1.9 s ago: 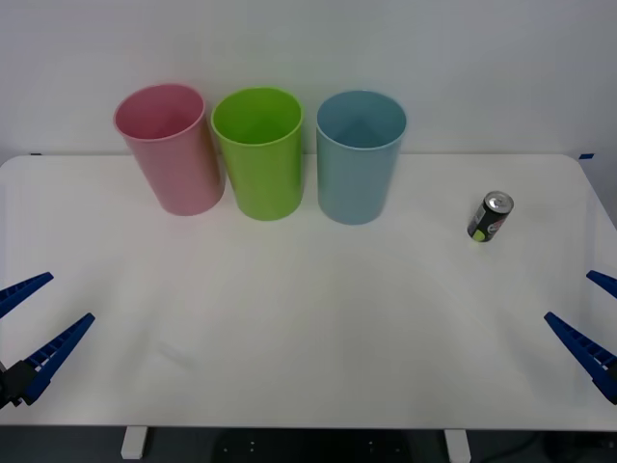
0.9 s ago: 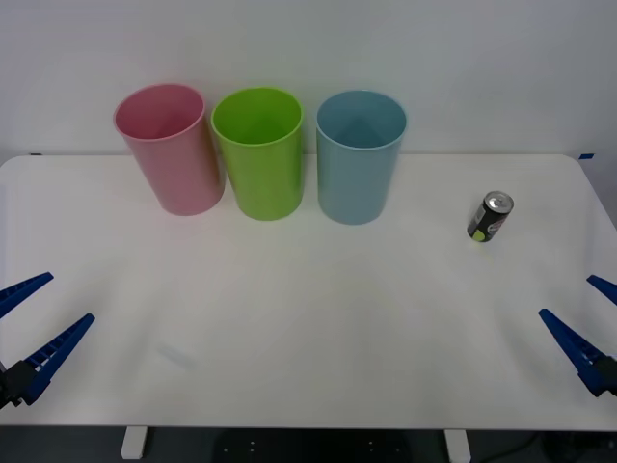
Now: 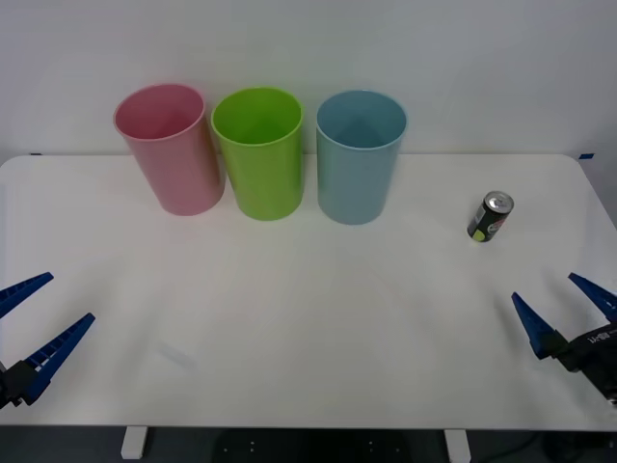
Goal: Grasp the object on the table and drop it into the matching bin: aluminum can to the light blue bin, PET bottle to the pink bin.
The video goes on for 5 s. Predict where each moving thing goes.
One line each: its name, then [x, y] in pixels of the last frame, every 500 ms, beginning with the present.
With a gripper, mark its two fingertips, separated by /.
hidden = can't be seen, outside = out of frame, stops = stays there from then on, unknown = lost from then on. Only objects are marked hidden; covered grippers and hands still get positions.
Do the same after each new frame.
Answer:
black aluminum soda can: [491, 216] [491, 216] [491, 216] [491, 216] [491, 216] [491, 216] [490, 216] [487, 215] [488, 212] [493, 207] [495, 185]
robot's right gripper: [519, 295]/[571, 278] [505, 280]/[556, 266] [493, 262]/[544, 251] [478, 245]/[528, 236] [463, 229]/[512, 222] [458, 216]/[507, 209] [462, 216]/[501, 210] [479, 213]/[483, 213] [480, 211]/[484, 211] [485, 205]/[488, 204] [482, 181]/[485, 180]

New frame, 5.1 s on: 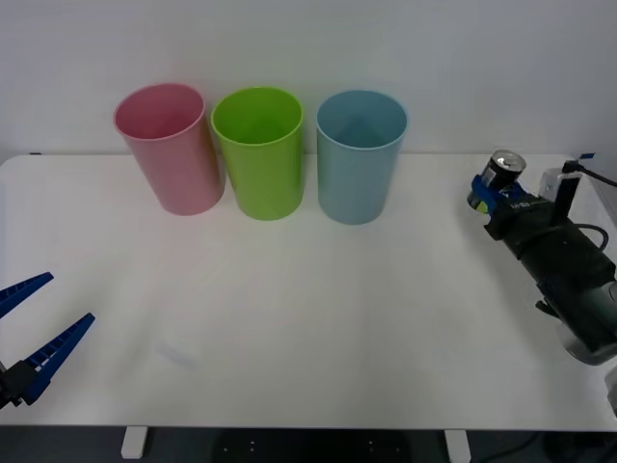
black aluminum soda can: [496, 181] [507, 141] [497, 91] [457, 79] [427, 73] [400, 68] [377, 65] hidden hidden hidden hidden
robot's right gripper: [483, 175]/[487, 174] [492, 134]/[495, 134] [477, 84]/[481, 83] [437, 76]/[440, 74] [396, 64]/[399, 63] [364, 62]/[367, 61] [355, 65]/[374, 57] [346, 67]/[391, 50] [371, 78]/[415, 59] [413, 105]/[457, 84] [458, 143]/[499, 115]

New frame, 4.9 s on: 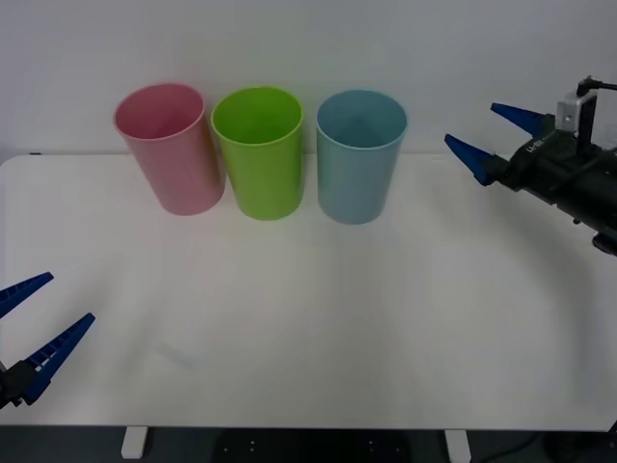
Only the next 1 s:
robot's right gripper: [451, 137]/[493, 110] [494, 190]/[533, 157] [522, 239]/[564, 204]

